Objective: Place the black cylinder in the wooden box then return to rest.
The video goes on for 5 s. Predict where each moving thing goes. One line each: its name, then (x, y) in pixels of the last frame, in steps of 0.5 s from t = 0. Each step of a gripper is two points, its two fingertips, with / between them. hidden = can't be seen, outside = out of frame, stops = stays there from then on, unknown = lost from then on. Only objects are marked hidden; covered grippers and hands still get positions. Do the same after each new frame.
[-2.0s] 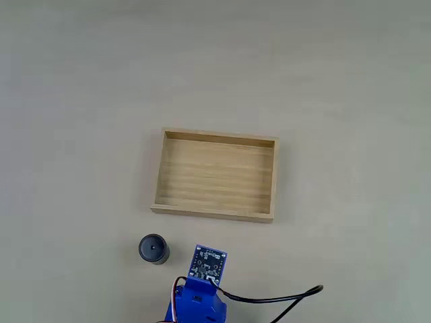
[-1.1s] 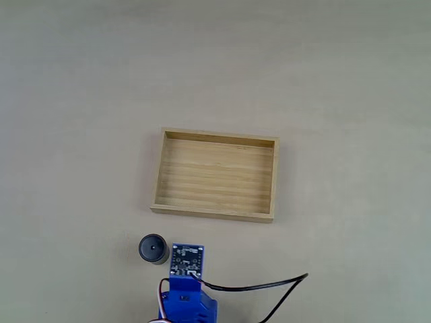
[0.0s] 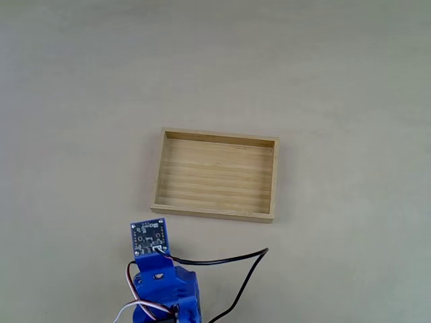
blue robot gripper: (156, 273)/(189, 266) (154, 262)/(189, 256) (151, 260)/(186, 253) (147, 257)/(182, 249) (145, 255)/(180, 245) (144, 254)/(177, 245) (144, 254)/(174, 246) (144, 255)/(172, 248) (145, 255)/(170, 249) (148, 231)/(174, 227) (169, 190)/(196, 190)

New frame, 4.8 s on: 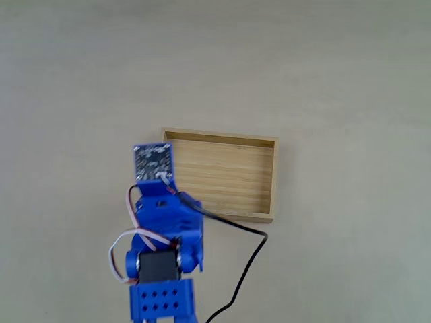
blue robot gripper: (155, 202)/(181, 200) (191, 172)/(218, 174) (198, 171)/(224, 173) (203, 171)/(229, 173) (204, 172)/(233, 174) (205, 172)/(237, 175) (201, 196)/(234, 200) (193, 237)/(227, 241) (188, 268)/(222, 273) (190, 286)/(223, 291) (192, 289)/(213, 292)

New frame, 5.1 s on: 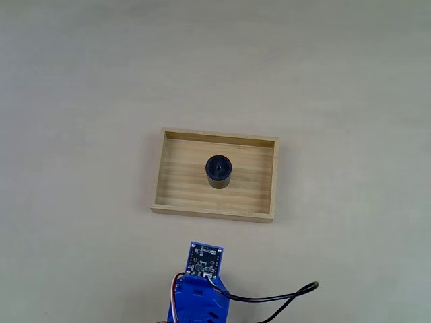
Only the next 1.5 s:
blue robot gripper: (192, 289)/(211, 293) (192, 291)/(203, 292) (193, 291)/(198, 292) (193, 291)/(198, 292)

